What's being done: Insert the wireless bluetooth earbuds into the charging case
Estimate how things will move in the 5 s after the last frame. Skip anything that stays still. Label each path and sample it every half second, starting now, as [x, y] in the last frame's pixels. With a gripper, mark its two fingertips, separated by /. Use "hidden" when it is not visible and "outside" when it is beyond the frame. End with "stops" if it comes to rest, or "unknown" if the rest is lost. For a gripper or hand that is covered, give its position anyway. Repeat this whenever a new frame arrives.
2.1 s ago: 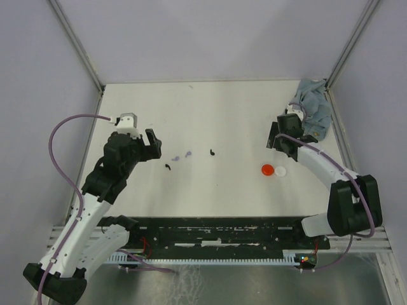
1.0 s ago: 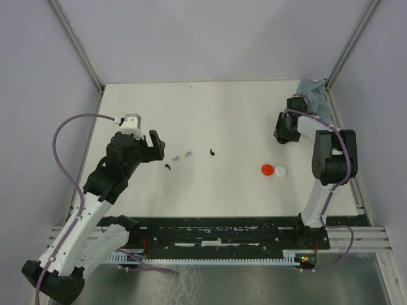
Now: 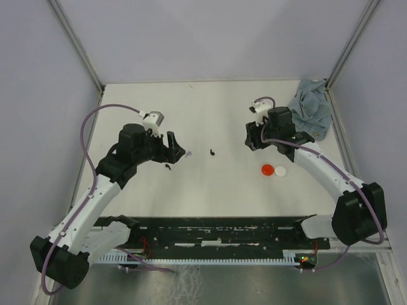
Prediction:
black charging case: [252, 144] [234, 149] hidden hidden hidden [217, 143] [218, 147] stops
robot's left gripper: [168, 148]/[184, 151] [190, 150]/[201, 153] [207, 151]/[215, 154] [214, 154]/[220, 156] [216, 153]/[218, 154] [215, 143]/[217, 145] [218, 144]/[220, 147] [217, 146]/[218, 150] [218, 146]/[218, 150] stops
robot's right gripper: [247, 142]/[258, 137] [230, 154]/[236, 143] [221, 162]/[223, 148] [216, 162]/[217, 148] [215, 161]/[217, 146] [221, 156]/[227, 140] [218, 158]/[223, 145] [218, 155]/[221, 145] [217, 155]/[218, 148] [216, 155]/[217, 149] [215, 155]/[216, 150]

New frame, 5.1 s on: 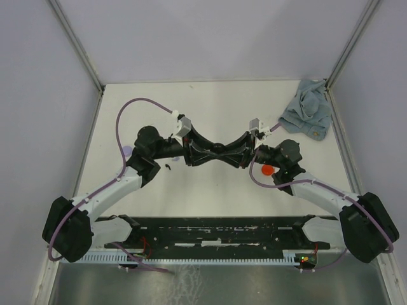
robot's left gripper: [218, 147]/[219, 155] [214, 143]/[216, 153] [215, 147]/[216, 149] [217, 147]/[217, 150] [217, 147]/[218, 150] [216, 145]/[217, 148] [216, 145]/[217, 149] [215, 144]/[218, 154] [213, 142]/[217, 152] [208, 135]/[214, 144] [200, 129]/[209, 136]

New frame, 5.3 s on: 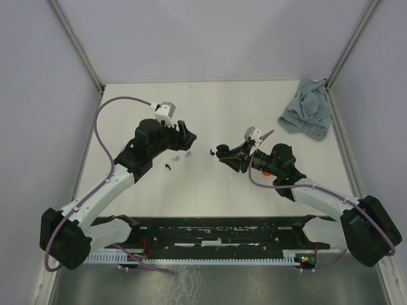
black earbud: [168, 166] [168, 166] [168, 166] [168, 167] [173, 166] [187, 158] [198, 152] hidden hidden hidden hidden
robot's left gripper: [182, 133]/[195, 135] [159, 159]/[173, 157] [160, 167]/[168, 165] [165, 166]/[171, 165] [169, 165]/[171, 165] [182, 153]/[184, 152] [202, 146]/[204, 147] [210, 146]/[212, 147] [215, 147]/[216, 149] stops

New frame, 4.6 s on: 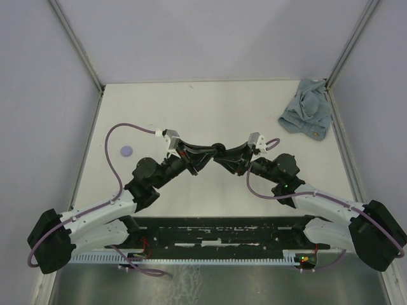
black charging case: [219, 150] [219, 151] [219, 151] [219, 151] [220, 150] [222, 150] [227, 150] [238, 151] [243, 150] stops
robot's left gripper: [215, 147]/[216, 149] [214, 146]/[216, 147] [215, 146]/[216, 148] [215, 147]/[217, 149] [214, 148]/[217, 152] [203, 148]/[212, 155] [199, 145]/[212, 149] [202, 144]/[216, 146] [206, 146]/[219, 147] [211, 151]/[222, 152] [218, 155]/[227, 159]
robot's right gripper: [214, 158]/[216, 153] [214, 158]/[216, 153] [214, 158]/[216, 153] [214, 158]/[216, 153] [215, 158]/[217, 153] [216, 156]/[219, 151] [224, 156]/[227, 151] [234, 157]/[238, 153] [239, 154]/[243, 151] stops

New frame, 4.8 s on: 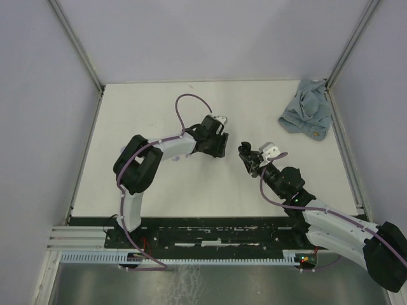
black earbud: hidden hidden hidden [221, 165] [221, 165] [221, 165] hidden hidden hidden [212, 165] [212, 165]
robot's left gripper: [215, 153]/[224, 155] [221, 160]/[229, 165] [217, 165]/[224, 171] [211, 162]/[219, 167] [202, 158]/[211, 162] [213, 154]/[224, 158] [214, 160]/[225, 164] [207, 161]/[217, 166] [200, 162]/[211, 166] [210, 156]/[216, 158] [208, 160]/[214, 162]

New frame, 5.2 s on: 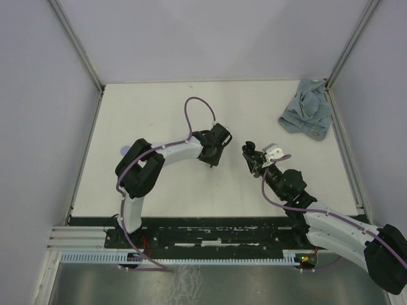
black charging case: [249, 148] [248, 148] [246, 149] [242, 150] [234, 149] [230, 148] stops
robot's left gripper: [208, 161]/[214, 163] [211, 162]/[214, 163] [206, 161]/[209, 161] [205, 148]/[207, 149] [213, 142]/[215, 143] [223, 144]/[225, 146] [227, 145]/[229, 147] stops
robot's right gripper: [244, 152]/[249, 149] [244, 152]/[249, 149] [242, 154]/[246, 151] [237, 154]/[241, 150] [231, 155]/[235, 151] [224, 154]/[227, 150] stops

